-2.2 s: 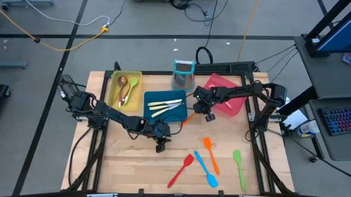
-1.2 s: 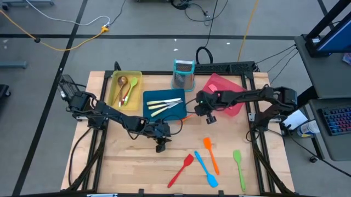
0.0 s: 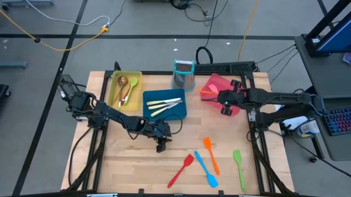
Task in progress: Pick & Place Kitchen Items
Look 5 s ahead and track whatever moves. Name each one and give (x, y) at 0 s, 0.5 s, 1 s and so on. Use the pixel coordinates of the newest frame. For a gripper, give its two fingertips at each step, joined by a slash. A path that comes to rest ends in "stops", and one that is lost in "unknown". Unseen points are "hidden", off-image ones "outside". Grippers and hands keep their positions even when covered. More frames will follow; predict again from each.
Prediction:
orange spatula: (218, 94) (220, 95) (223, 96) (224, 96) (225, 98) stops
robot's left gripper: (172, 136)/(172, 140) (172, 136)/(172, 141) (172, 136)/(173, 140) (172, 136)/(173, 140) (172, 136)/(173, 140) (173, 132)/(174, 136) (177, 127)/(178, 131) stops
robot's right gripper: (224, 94)/(224, 94) (232, 92)/(232, 92) (233, 95)/(233, 95) (233, 98)/(233, 98) (233, 97)/(235, 95) (232, 99)/(234, 95) (231, 86)/(233, 82) (201, 93)/(204, 88) (200, 132)/(201, 127) (216, 153)/(218, 151) (240, 165)/(244, 164)

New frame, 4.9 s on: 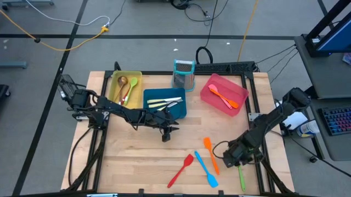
green spatula: (239, 168) (239, 168) (239, 168) (239, 168) (240, 167) (240, 167) (241, 166) (241, 165) (242, 164) (243, 163) (244, 162)
robot's right gripper: (238, 167)/(243, 166) (237, 158)/(241, 156) (237, 158)/(241, 156) (235, 154)/(239, 152) (232, 157)/(240, 153) (234, 154)/(241, 152) (240, 153)/(243, 152) (237, 152)/(239, 152) (236, 154)/(238, 153) (236, 153)/(238, 152) (240, 153)/(242, 152)

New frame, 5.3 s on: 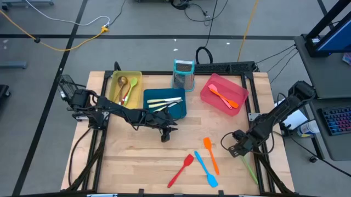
orange spatula: (225, 100) (225, 100) (225, 100) (226, 100) (226, 101) (226, 102) (228, 105) (229, 108) stops
green spatula: (245, 161) (226, 149) (215, 120) (216, 102) (224, 98) (229, 97) (227, 99) (226, 101) stops
pink tray: (224, 95) (224, 95) (224, 95) (224, 95) (224, 96) (225, 98) (226, 102) (228, 105) stops
robot's right gripper: (239, 153)/(240, 153) (221, 141)/(221, 141) (208, 114)/(208, 114) (222, 82)/(223, 81) (230, 79)/(230, 79) (226, 86)/(228, 85) (224, 94)/(228, 91) (224, 86)/(230, 83) (214, 92)/(218, 88) (203, 114)/(203, 109) (185, 140)/(187, 135)

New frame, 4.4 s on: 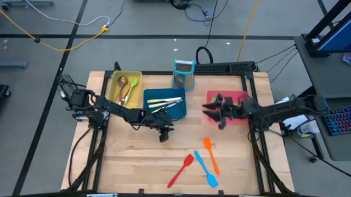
robot's right gripper: (203, 109)/(203, 105) (186, 136)/(187, 130) (202, 145)/(206, 141) (207, 146)/(211, 143) (208, 141)/(212, 138) (213, 139)/(215, 137) (214, 138)/(215, 137) (209, 133)/(213, 131) (205, 138)/(209, 135) (207, 142)/(210, 140) (205, 141)/(206, 141)

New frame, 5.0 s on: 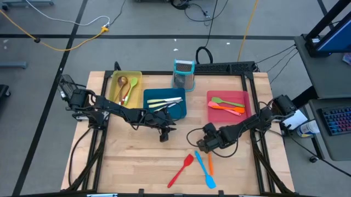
orange spatula: (210, 154) (205, 153) (206, 130) (225, 109) stops
robot's left gripper: (176, 125)/(176, 129) (176, 125)/(176, 129) (176, 125)/(176, 129) (176, 125)/(176, 129) (176, 125)/(176, 129) (176, 125)/(177, 129) (177, 124)/(178, 128) (177, 124)/(178, 128) (178, 130)/(178, 134) (179, 136)/(179, 140) (179, 136)/(179, 140)
robot's right gripper: (205, 141)/(206, 141) (195, 142)/(195, 142) (198, 119)/(199, 119) (216, 93)/(216, 93) (218, 92)/(218, 92) (220, 99)/(221, 98) (218, 101)/(221, 98) (213, 99)/(216, 96) (206, 102)/(209, 98) (203, 104)/(205, 100) (203, 105)/(205, 101)

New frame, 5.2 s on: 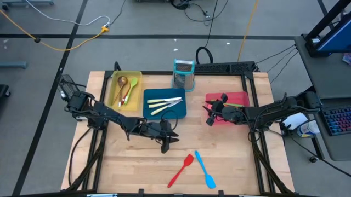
red spatula: (182, 169) (182, 169) (182, 169) (182, 169) (182, 169) (182, 168) (181, 166) (180, 164) (177, 162) (175, 159) (177, 155)
robot's left gripper: (179, 136)/(179, 140) (180, 136)/(180, 140) (182, 145)/(182, 151) (187, 154)/(188, 162) (189, 154)/(191, 162) (187, 155)/(189, 162) (186, 157)/(187, 160) (187, 160)/(187, 160) (188, 159)/(188, 160) (188, 155)/(189, 156) (191, 149)/(191, 149)
robot's right gripper: (203, 105)/(205, 101) (202, 106)/(205, 102) (200, 122)/(201, 118) (199, 139)/(199, 134) (200, 144)/(200, 140) (200, 144)/(200, 140) (200, 144)/(200, 140) (200, 145)/(200, 140) (200, 145)/(200, 140) (198, 150)/(198, 145) (193, 152)/(193, 147)

